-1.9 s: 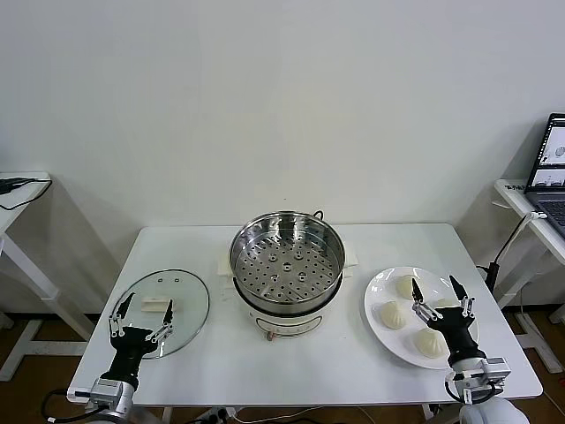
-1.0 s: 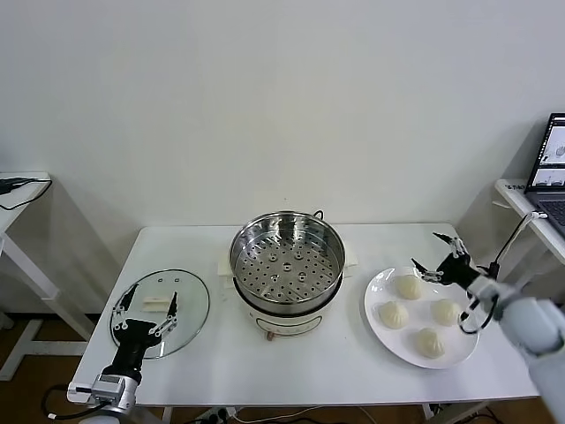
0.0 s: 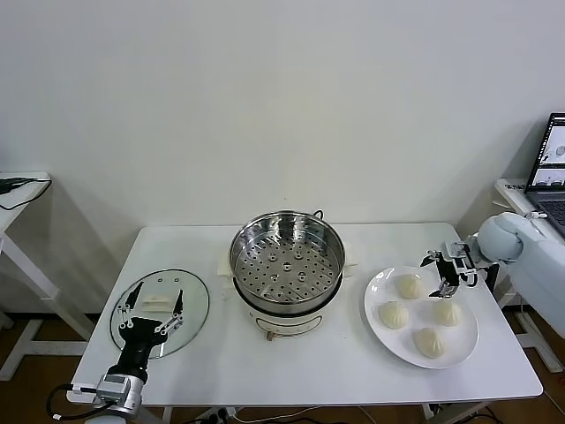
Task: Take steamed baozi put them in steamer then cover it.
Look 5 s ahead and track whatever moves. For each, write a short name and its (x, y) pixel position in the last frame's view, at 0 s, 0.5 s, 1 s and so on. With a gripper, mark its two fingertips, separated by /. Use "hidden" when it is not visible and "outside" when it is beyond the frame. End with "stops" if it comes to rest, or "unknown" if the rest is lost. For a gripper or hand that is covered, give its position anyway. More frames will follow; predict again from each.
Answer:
white baozi: (409, 286) (409, 286) (409, 286) (402, 272) (394, 255) (372, 238) (324, 224) (291, 227) (287, 238) stops
robot's left gripper: (140, 284)/(181, 292) (139, 284)/(180, 292) (146, 286)/(187, 294) (148, 286)/(188, 295) (145, 285)/(186, 294) (139, 286)/(181, 295) (127, 286)/(169, 294) (119, 289)/(161, 296) (116, 289)/(158, 296) (113, 288)/(156, 295) (117, 286)/(161, 294)
robot's right gripper: (426, 269)/(434, 299) (417, 273)/(425, 302) (411, 276)/(419, 305) (411, 278)/(417, 299) (404, 253)/(416, 277) (361, 227)/(385, 245) (309, 218)/(336, 224) (282, 226)/(308, 230) (279, 237)/(303, 241) (280, 230)/(311, 238) (342, 213)/(369, 237)

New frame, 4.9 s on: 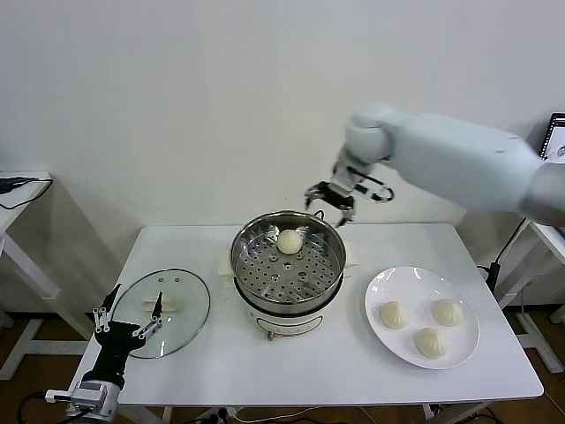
white baozi: (393, 314) (393, 314) (393, 314) (393, 314) (392, 314) (398, 305) (406, 291) (381, 246) (318, 248) (275, 255) (259, 263)
robot's left gripper: (116, 286)/(159, 294) (123, 286)/(166, 295) (124, 286)/(167, 295) (126, 288)/(168, 297) (126, 290)/(168, 298) (127, 290)/(168, 298) (130, 287)/(172, 296) (128, 284)/(170, 293) (118, 282)/(162, 289) (108, 282)/(152, 288) (108, 284)/(152, 290)
robot's right gripper: (324, 210)/(352, 230) (393, 249)/(411, 280) (401, 288)/(413, 319) (401, 300)/(411, 330) (398, 303)/(407, 330) (400, 303)/(408, 327) (411, 278)/(418, 303) (386, 235)/(392, 262) (324, 235)/(331, 261) (279, 245)/(285, 268) (264, 248)/(269, 274)

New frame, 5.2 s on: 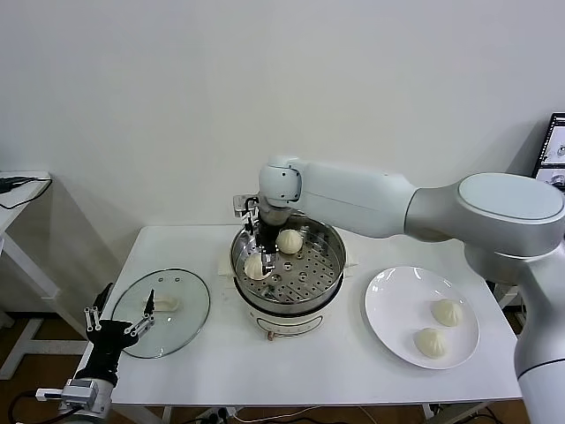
white baozi: (430, 342) (430, 342) (430, 342) (430, 342) (430, 342) (430, 341) (430, 340) (425, 309) (391, 274) (339, 251) (299, 250)
robot's left gripper: (108, 284)/(152, 291) (116, 282)/(160, 290) (119, 283)/(163, 290) (121, 284)/(164, 291) (121, 286)/(164, 293) (119, 288)/(162, 295) (120, 288)/(162, 295) (121, 286)/(164, 294) (121, 283)/(163, 291) (117, 284)/(160, 292) (113, 286)/(155, 293)
robot's right gripper: (266, 244)/(271, 273) (334, 224)/(343, 255) (416, 271)/(429, 304) (435, 310)/(450, 344) (431, 321)/(446, 354) (428, 326)/(443, 359) (427, 332)/(439, 359) (427, 311)/(437, 336) (397, 234)/(411, 258) (331, 212)/(355, 226) (290, 249)/(317, 254)

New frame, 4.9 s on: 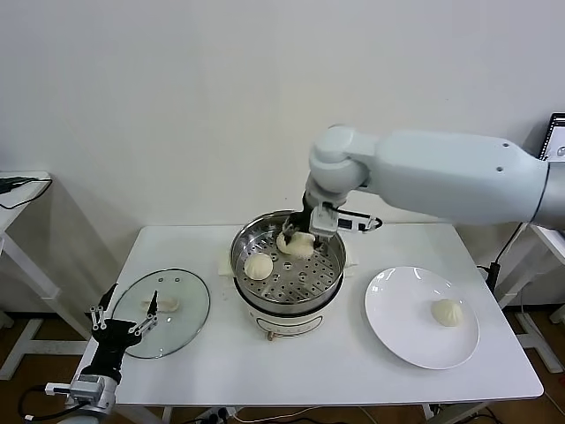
white baozi: (301, 245) (290, 273) (287, 290) stops
robot's left gripper: (114, 285)/(156, 292) (115, 287)/(156, 294) (110, 290)/(152, 297) (108, 289)/(150, 296) (113, 290)/(155, 296) (117, 287)/(159, 295) (123, 287)/(164, 295) (121, 288)/(163, 296) (121, 289)/(162, 297) (122, 290)/(163, 298) (126, 288)/(167, 297)
robot's right gripper: (293, 242)/(320, 248) (282, 272)/(309, 274) (279, 290)/(307, 291) (276, 290)/(309, 292) (300, 252)/(335, 264) (402, 251)/(426, 281) (455, 287)/(471, 320) (457, 296)/(470, 327) (449, 299)/(460, 330) (448, 303)/(458, 329) (451, 298)/(460, 323)

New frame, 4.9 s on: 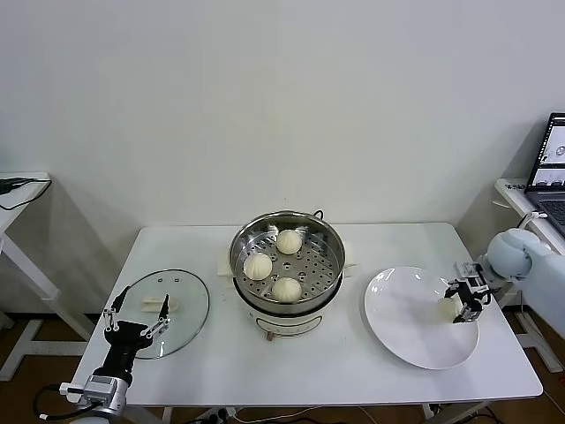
white baozi: (450, 307) (433, 273) (383, 260) (332, 247) (326, 256) (319, 264) stops
robot's left gripper: (125, 289)/(165, 298) (129, 286)/(170, 295) (125, 283)/(166, 292) (117, 284)/(159, 292) (114, 286)/(155, 293) (113, 287)/(154, 295) (113, 288)/(154, 296) (112, 285)/(154, 292) (119, 274)/(161, 283) (126, 267)/(168, 277) (120, 273)/(159, 287)
robot's right gripper: (450, 302)/(459, 326) (438, 267)/(446, 293) (386, 238)/(395, 266) (340, 236)/(349, 262) (323, 246)/(331, 270) (318, 250)/(326, 274) (319, 244)/(328, 272) (327, 220)/(331, 251) (353, 162)/(336, 192) (403, 191)/(370, 205) (427, 259)/(390, 261)

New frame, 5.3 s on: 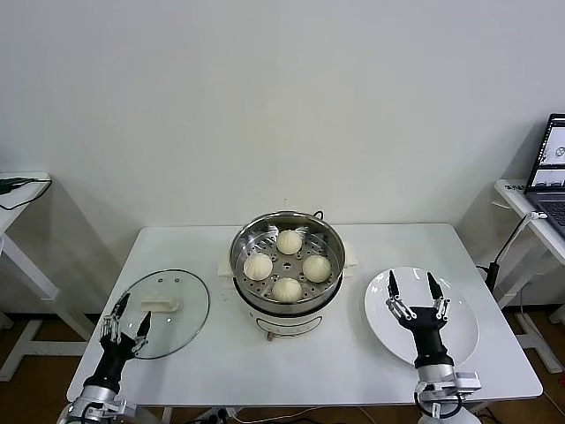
glass lid with white handle: (160, 314) (160, 314) (160, 314) (160, 314) (160, 314) (156, 309) (138, 296) (147, 271) (203, 255) (254, 249) (275, 245)
robot's left gripper: (125, 288)/(152, 306) (137, 302)/(150, 321) (149, 292)/(158, 311) (151, 282)/(159, 301) (156, 277)/(163, 294) (160, 281)/(163, 287) (148, 274)/(150, 277) (129, 242)/(131, 245) (185, 221)/(186, 225) (247, 211)/(248, 215) (276, 212)/(277, 215)
robot's right gripper: (434, 273)/(396, 272) (436, 283)/(398, 280) (437, 287)/(399, 283) (437, 289)/(399, 284) (435, 292)/(397, 288) (431, 292)/(394, 289) (429, 289)/(391, 286) (432, 286)/(394, 282) (433, 286)/(396, 282) (441, 289)/(402, 284) (439, 291)/(399, 286)

